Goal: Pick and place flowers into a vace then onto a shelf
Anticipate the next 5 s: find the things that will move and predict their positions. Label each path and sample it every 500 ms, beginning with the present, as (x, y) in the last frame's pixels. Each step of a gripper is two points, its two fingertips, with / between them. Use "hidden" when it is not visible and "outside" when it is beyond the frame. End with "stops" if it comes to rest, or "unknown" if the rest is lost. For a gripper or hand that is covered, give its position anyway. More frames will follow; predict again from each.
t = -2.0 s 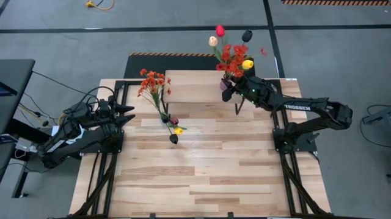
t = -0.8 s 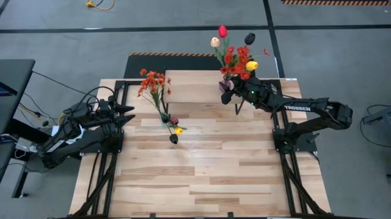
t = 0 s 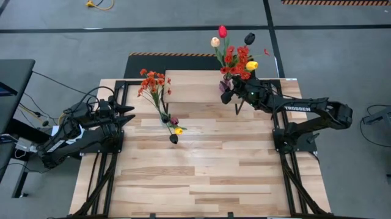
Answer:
robot's left gripper: (135, 108)/(135, 115) (135, 108)/(136, 115) (135, 108)/(136, 115) (135, 108)/(136, 115) (135, 108)/(136, 115) (135, 108)/(135, 114) (134, 114)/(132, 121) (141, 119)/(138, 126) (126, 129)/(119, 137) (129, 130)/(123, 139) (152, 132)/(147, 140)
robot's right gripper: (221, 81)/(228, 75) (221, 82)/(227, 76) (222, 84)/(228, 77) (222, 85)/(229, 78) (225, 87)/(231, 80) (230, 106)/(234, 97) (236, 132)/(238, 122) (237, 137)/(239, 129) (234, 143)/(237, 135) (221, 142)/(222, 140) (221, 148)/(221, 147)

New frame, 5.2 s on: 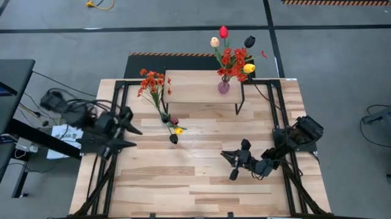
robot's left gripper: (144, 135)/(139, 145) (144, 143)/(146, 153) (147, 163)/(149, 173) (147, 164)/(149, 174) (147, 165)/(149, 175) stops
robot's right gripper: (221, 152)/(222, 151) (212, 147)/(212, 146) (194, 138)/(194, 138) (184, 136)/(184, 136) (180, 130)/(180, 130) (167, 135)/(167, 135) (165, 137)/(165, 137) (165, 135)/(165, 135) (164, 132)/(164, 132) (164, 129)/(164, 129) (168, 121)/(168, 121)

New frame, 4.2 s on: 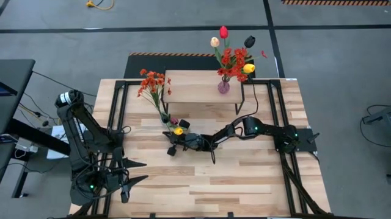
robot's right gripper: (163, 132)/(163, 132) (165, 126)/(165, 126) (171, 119)/(171, 119) (171, 118)/(171, 118) (163, 127)/(163, 127) (169, 119)/(169, 119) (162, 124)/(162, 124) (165, 125)/(165, 125) (164, 123)/(164, 123) (160, 125)/(160, 125) (163, 131)/(163, 131)

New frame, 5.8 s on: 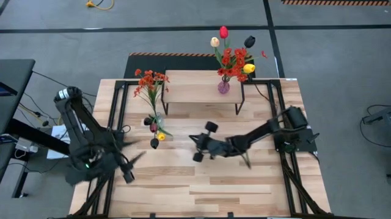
robot's left gripper: (143, 143)/(148, 152) (137, 143)/(135, 153) (149, 153)/(151, 163) (152, 183)/(150, 194) (143, 198)/(132, 205) (125, 139)/(120, 149) (135, 121)/(134, 130) (136, 120)/(137, 127) (142, 125)/(144, 132) (142, 125)/(146, 133) (146, 125)/(150, 134)
robot's right gripper: (188, 135)/(188, 135) (207, 139)/(207, 139) (206, 139)/(206, 139) (208, 143)/(208, 143) (210, 145)/(210, 145) (210, 138)/(210, 138) (212, 138)/(212, 138) stops

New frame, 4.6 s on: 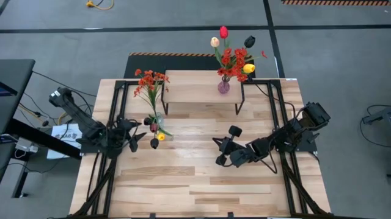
robot's left gripper: (142, 124)/(147, 133) (147, 126)/(151, 135) (147, 120)/(152, 129) (152, 122)/(156, 131) (152, 120)/(156, 129) (154, 121)/(158, 129) (151, 121)/(156, 128) (153, 124)/(160, 130) (155, 124)/(162, 130) (156, 123)/(164, 128) (156, 122)/(164, 127)

